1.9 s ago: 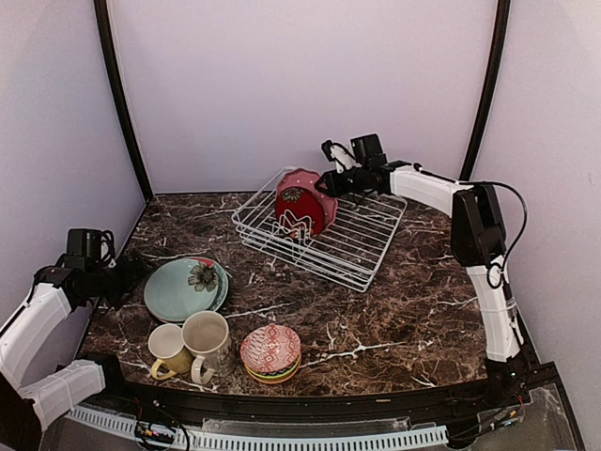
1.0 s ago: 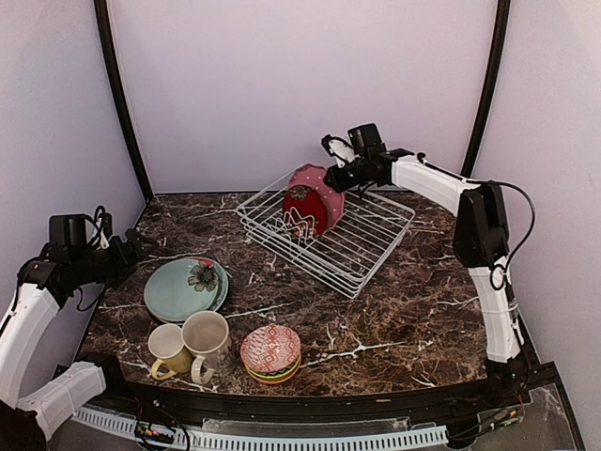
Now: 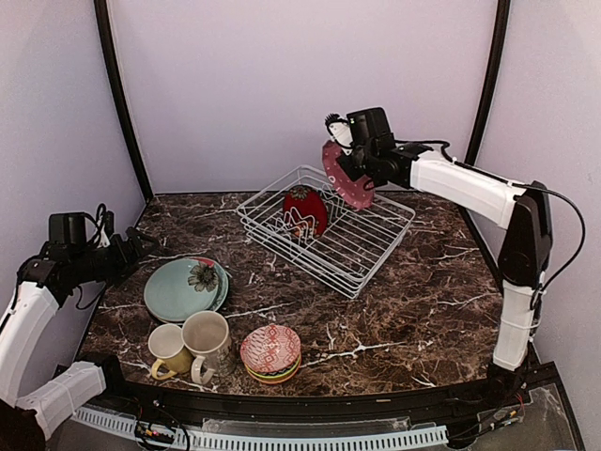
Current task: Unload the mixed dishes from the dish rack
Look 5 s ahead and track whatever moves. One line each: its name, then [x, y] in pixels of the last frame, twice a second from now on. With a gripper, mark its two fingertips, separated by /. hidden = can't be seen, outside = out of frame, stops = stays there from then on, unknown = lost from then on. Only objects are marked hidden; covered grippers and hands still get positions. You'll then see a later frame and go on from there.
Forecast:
pink polka-dot plate: [348, 175] [347, 193] [334, 208] [304, 217] [294, 222] [279, 229] [211, 235] [187, 264] [188, 284] [185, 286] [181, 286]
robot's left gripper: [139, 265]/[159, 243] [165, 256]/[180, 235] [223, 249]/[238, 230] [253, 248]/[268, 233] [259, 237]/[262, 233] [248, 240]/[251, 236] [174, 238]/[177, 235] [155, 288]/[158, 284] [154, 293]/[157, 289] [150, 298]/[152, 296] [142, 289]/[149, 282]
robot's right gripper: [349, 153]/[355, 149] [391, 158]/[398, 157] [358, 195]/[362, 197] [325, 205]/[328, 208] [320, 206]/[323, 208] [314, 198]/[325, 205] [318, 185]/[337, 195] [326, 186]/[348, 195] [315, 198]/[340, 203] [309, 188]/[338, 186] [310, 193]/[339, 188]

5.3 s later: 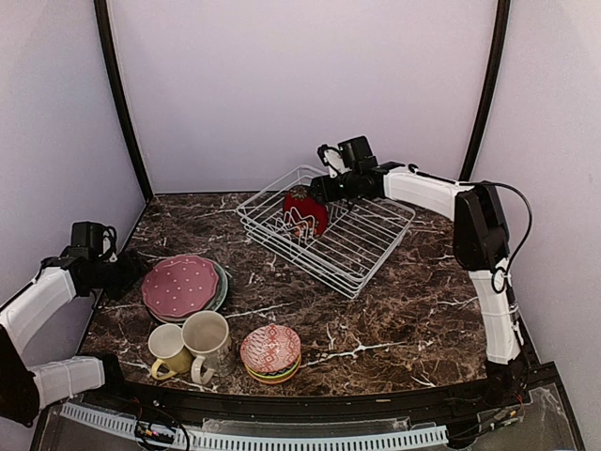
red floral plate: [305, 211] [307, 210] [321, 192] [344, 196] [331, 217] [299, 228] [271, 239] [240, 245] [190, 250] [181, 267] [183, 276]
robot's left gripper: [133, 284]/[151, 267] [141, 264]/[160, 245] [163, 264]/[181, 246] [172, 261]/[189, 244] [217, 259]/[229, 245] [242, 257]/[251, 245] [249, 251]/[251, 249] [222, 251]/[223, 250] [167, 273]/[169, 271] [166, 281]/[168, 279] [158, 288]/[170, 273]
robot's right gripper: [309, 193]/[329, 189] [311, 200]/[316, 199] [327, 182]/[330, 181] [367, 192]/[369, 192] [342, 195]/[343, 196] [299, 226]/[301, 226] [290, 228]/[292, 229] [297, 220]/[306, 227] [336, 202]/[349, 207] [368, 191]/[389, 195] [416, 174]/[445, 176]

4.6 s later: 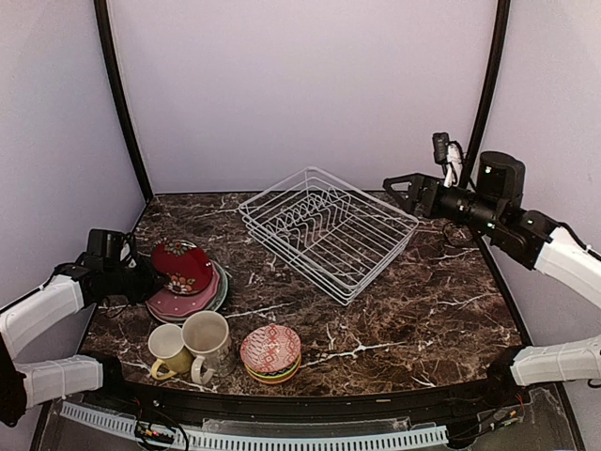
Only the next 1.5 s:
red floral plate: [181, 268] [184, 280] stops
robot's left gripper: [165, 282]/[169, 278] [153, 291]/[171, 270] [121, 215]/[146, 192] [99, 140]/[125, 123]
robot's right gripper: [384, 184]/[409, 186] [435, 168]/[465, 171] [485, 149]/[516, 156] [496, 142]/[529, 148]

